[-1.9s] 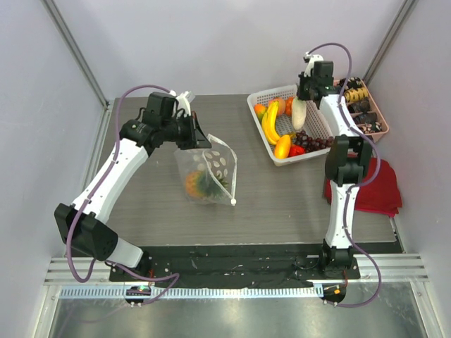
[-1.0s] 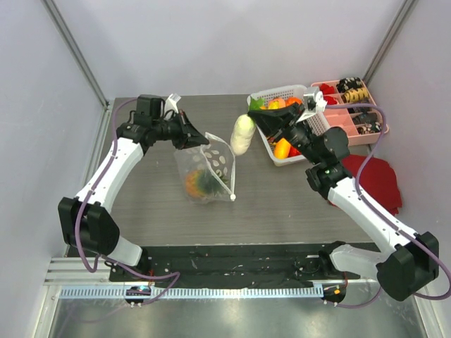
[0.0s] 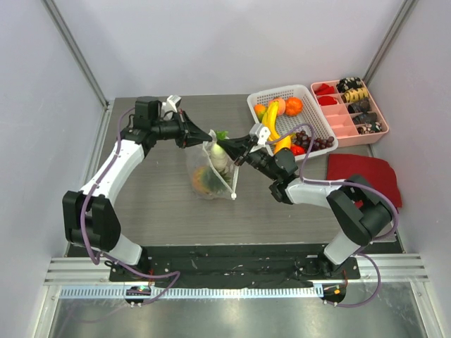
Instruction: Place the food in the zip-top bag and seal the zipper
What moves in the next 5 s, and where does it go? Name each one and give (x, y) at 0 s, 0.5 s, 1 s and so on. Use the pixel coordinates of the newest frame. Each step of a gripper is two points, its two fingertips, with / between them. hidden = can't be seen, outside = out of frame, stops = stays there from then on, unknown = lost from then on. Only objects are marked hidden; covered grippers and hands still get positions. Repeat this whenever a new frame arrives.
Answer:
white radish with green leaves: (220, 154) (219, 156) (213, 151) (212, 152) (210, 156) (211, 162) (207, 170) stops
toy pineapple: (208, 180) (209, 177) (209, 177) (210, 178) (215, 180) (226, 179) stops
robot's left gripper: (211, 138)/(211, 138) (208, 136)/(208, 136) (199, 135)/(199, 135) (198, 139)/(198, 139) (192, 146)/(192, 146) (191, 158)/(191, 158) stops
robot's right gripper: (219, 140)/(219, 140) (207, 149)/(220, 130) (218, 122)/(233, 103) (221, 163)/(233, 156) (232, 154)/(232, 154) (231, 151)/(235, 147) (211, 147)/(213, 137) (247, 114)/(262, 101) (275, 135)/(293, 135) (275, 144)/(292, 145) (282, 130)/(293, 132)

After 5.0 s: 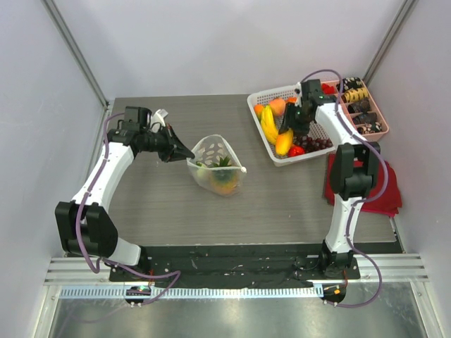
yellow mango: (284, 142) (264, 94) (210, 137) (206, 143) (212, 156) stops
peach: (277, 107) (277, 109) (277, 109) (277, 109) hidden (277, 109) (277, 109) (277, 109) (278, 110) (279, 106) (289, 68)
yellow bananas: (269, 125) (277, 130) stops
robot's right gripper: (281, 133)/(292, 135) (261, 85)/(272, 82) (206, 134)/(214, 124) (198, 140)/(209, 128) (220, 106)/(239, 94) (271, 96)/(291, 89) (282, 112)/(300, 104) (276, 101)/(293, 93) (272, 112)/(288, 105) (276, 108)/(287, 104) (289, 69)/(303, 63)

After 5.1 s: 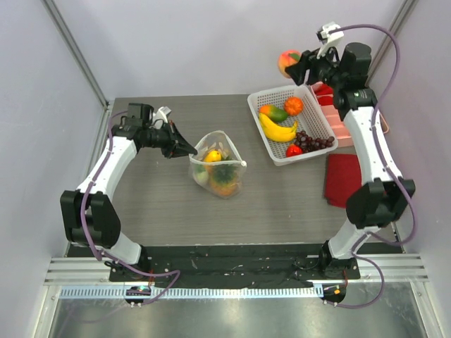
peach: (290, 63) (232, 115) (210, 143) (209, 150) (208, 150) (208, 154) (209, 155) stops
orange-green mango: (273, 113) (273, 113) hidden (273, 113) (273, 113) (273, 113) (273, 113) (273, 113) (273, 113) (273, 112) (278, 98)
robot's right gripper: (286, 69)/(300, 63) (226, 134)/(234, 121) (214, 150)/(221, 136) (211, 155)/(219, 143) (208, 152)/(217, 141) (206, 159)/(218, 143) (251, 111)/(268, 102) (282, 112)/(299, 106) (273, 107)/(287, 100) (269, 120)/(283, 110) (272, 119)/(281, 111)

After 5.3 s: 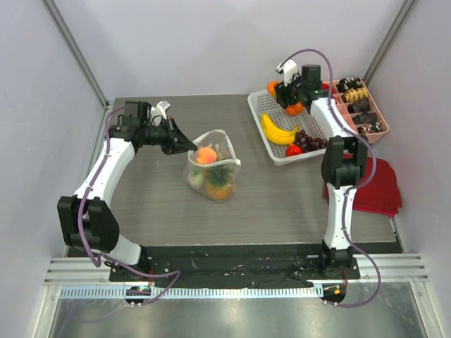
clear zip-top bag: (212, 166) (211, 167) (208, 170) (208, 170) (208, 170) (208, 170) (207, 170) (207, 170) (205, 171) (210, 184) (211, 188)
white radish with green leaves: (197, 177) (197, 177) (194, 179) (193, 178) (192, 179) (192, 180) (192, 180) (191, 181) (191, 184) (207, 203) (211, 205)
toy pineapple: (218, 182) (218, 183) (215, 185) (214, 186) (213, 187) (213, 187) (213, 187) (213, 188) (213, 188) (227, 197) (230, 198)
peach: (206, 157) (205, 157) (203, 160) (200, 160) (200, 159) (200, 159) (199, 160) (198, 160) (191, 165) (194, 188) (196, 192)
orange-green mango: (280, 92) (259, 79) (211, 143) (208, 159) (213, 166) (218, 167) (217, 166) (217, 165) (215, 167) (221, 176) (222, 181)
robot's left gripper: (197, 148)/(197, 148) (195, 147)/(195, 147) (193, 148)/(193, 148) (192, 149)/(192, 149) (193, 149)/(193, 149) (192, 151)/(192, 151) (192, 151)/(192, 151) (192, 151)/(192, 151) (178, 153)/(178, 153) (158, 163)/(168, 171) (186, 160)/(193, 163)
robot's right gripper: (279, 101)/(290, 92) (247, 93)/(259, 80) (217, 158)/(225, 146) (209, 169)/(218, 159) (215, 169)/(227, 153) (250, 186)/(258, 169) (236, 172)/(241, 158) (234, 176)/(238, 166) (239, 169)/(239, 167) (242, 171)/(242, 169) (242, 175)/(242, 173)

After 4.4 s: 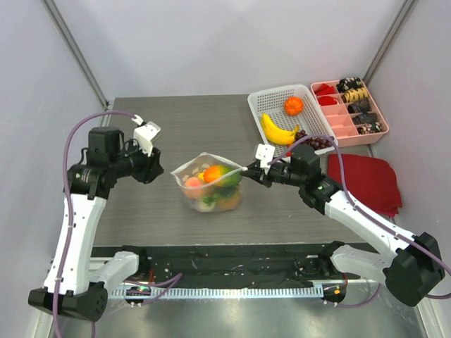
clear zip-top bag: (209, 183) (211, 187) (214, 189) (214, 188) (214, 187) (216, 189) (219, 193) (219, 196) (216, 197) (221, 196) (226, 195)
white radish with green leaves: (206, 203) (211, 205) (214, 206) (212, 205) (210, 204) (212, 205) (216, 208) (219, 211) (217, 210) (219, 212) (221, 212)
toy pineapple: (226, 197) (230, 198) (231, 197) (231, 197) (231, 199) (234, 202) (237, 203) (235, 200) (236, 200) (239, 205) (243, 206)
yellow mango: (202, 179) (202, 181) (203, 183) (205, 182) (207, 179) (210, 180) (213, 183) (212, 186) (209, 186) hidden hidden
peach: (194, 187) (196, 191) (200, 194) (200, 193) (198, 188) (200, 188) (203, 193) (206, 199) (202, 199) (204, 198) (208, 195)
orange-green mango: (221, 175) (222, 181) (224, 185) (224, 185) (224, 183) (226, 185) (228, 191) (229, 197) (227, 194) (228, 189) (229, 189)
robot's left gripper: (158, 164)/(165, 170) (182, 159)/(190, 164) (198, 168)/(201, 164) (200, 165)/(200, 165) (181, 163)/(181, 163) (192, 148)/(201, 154) (212, 171)/(216, 170) (217, 170)/(217, 170) (206, 172)/(206, 172) (200, 163)/(203, 170) (231, 160)/(236, 180)
robot's right gripper: (241, 171)/(242, 169) (242, 175)/(242, 173) (243, 176)/(243, 174) (243, 177)/(244, 175) (246, 178)/(246, 176) (248, 183)/(248, 181) (248, 187)/(248, 186) (249, 189)/(249, 187) (249, 185)/(250, 183) (247, 181)/(248, 180) (251, 185)/(252, 183)

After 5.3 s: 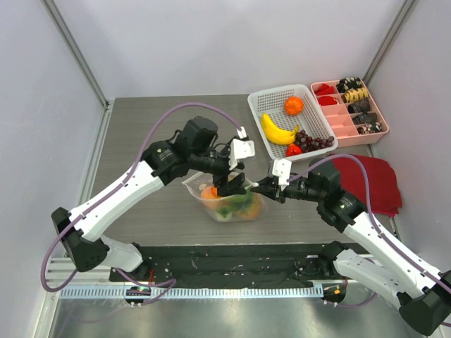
peach: (209, 196) (209, 197) (207, 196) (205, 197) (205, 197) (205, 198) (205, 198) (205, 197) (205, 198) (202, 200) (202, 201)
robot's left gripper: (245, 169)/(247, 192) (251, 185)/(251, 186) (249, 187)/(249, 187) (248, 186)/(248, 189) (253, 185)/(253, 195) (254, 184)/(254, 190) (255, 182)/(255, 191) (256, 187)/(256, 189) (240, 186)/(240, 188) (223, 185)/(223, 187) (208, 185)/(208, 187)

